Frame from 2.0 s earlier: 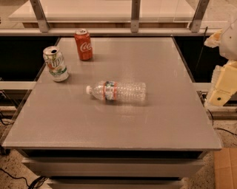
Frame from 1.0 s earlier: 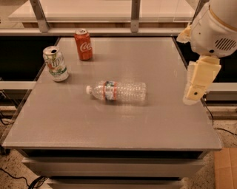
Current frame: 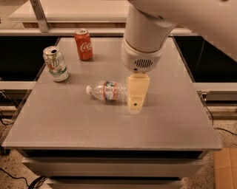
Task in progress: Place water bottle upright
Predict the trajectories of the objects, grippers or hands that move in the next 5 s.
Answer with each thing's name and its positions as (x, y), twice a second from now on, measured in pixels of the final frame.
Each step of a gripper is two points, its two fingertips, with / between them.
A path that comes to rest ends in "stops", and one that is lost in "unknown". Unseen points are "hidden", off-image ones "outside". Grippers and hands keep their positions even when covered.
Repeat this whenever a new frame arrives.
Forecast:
clear plastic water bottle: (117, 92) (117, 92) (117, 92) (117, 92) (117, 92) (117, 92) (117, 92) (117, 91) (117, 87) (118, 84) (117, 78)
robot gripper with yellow fingers: (135, 111)/(136, 54) (129, 108)/(130, 54) (124, 105)/(125, 54) (119, 103)/(120, 56) (113, 104)/(115, 62) (110, 106)/(114, 67) (110, 108)/(113, 70) (110, 102)/(112, 80) (110, 96)/(112, 81) (111, 91)/(112, 77) (110, 85)/(111, 69)

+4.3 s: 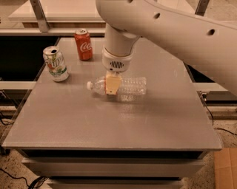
clear plastic water bottle: (118, 86) (117, 80) (117, 74) (115, 69) (114, 67) (113, 66) (109, 63) (105, 60) (102, 57) (101, 56) (100, 55)
robot gripper with yellow fingers: (111, 94)/(113, 79) (110, 87)/(112, 72) (109, 80)/(111, 65) (106, 73)/(111, 58) (105, 71)/(110, 56) (104, 70)/(109, 55) (102, 68)/(107, 52) (100, 65)/(105, 49) (99, 63)/(104, 47) stops

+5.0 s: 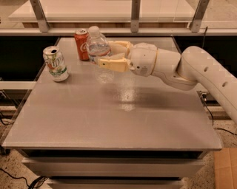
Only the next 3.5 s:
clear plastic water bottle: (100, 55) (99, 58) (98, 60) (98, 63) (98, 65) (97, 67) (98, 68) (98, 65)
robot gripper with yellow fingers: (97, 62)/(104, 45) (97, 64)/(103, 47) (97, 65)/(103, 49) (96, 67)/(102, 52) (95, 69)/(101, 54) (95, 71)/(101, 56) (95, 72)/(101, 56) (95, 69)/(103, 55)

